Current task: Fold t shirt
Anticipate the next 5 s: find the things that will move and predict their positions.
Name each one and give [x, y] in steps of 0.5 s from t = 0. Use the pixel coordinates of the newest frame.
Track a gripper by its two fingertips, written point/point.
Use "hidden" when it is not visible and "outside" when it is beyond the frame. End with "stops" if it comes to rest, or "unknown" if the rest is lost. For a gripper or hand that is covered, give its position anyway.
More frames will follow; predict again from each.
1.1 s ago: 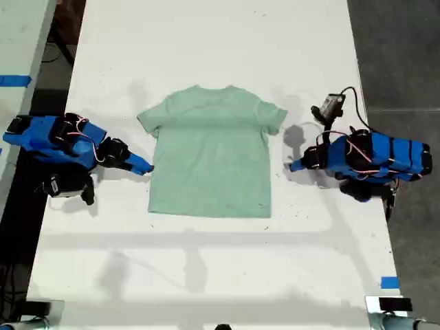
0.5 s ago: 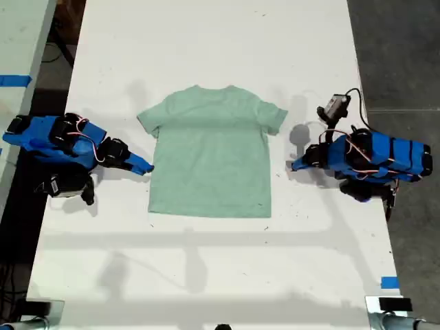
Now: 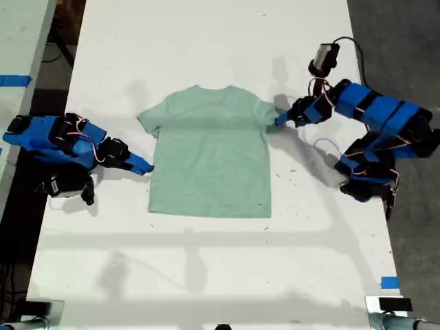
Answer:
robot's right gripper: [293, 122]/[307, 125] [286, 110]/[291, 111] [249, 123]/[250, 123] [240, 132]/[243, 132] [286, 144]/[288, 144] [292, 150]/[293, 151] stops

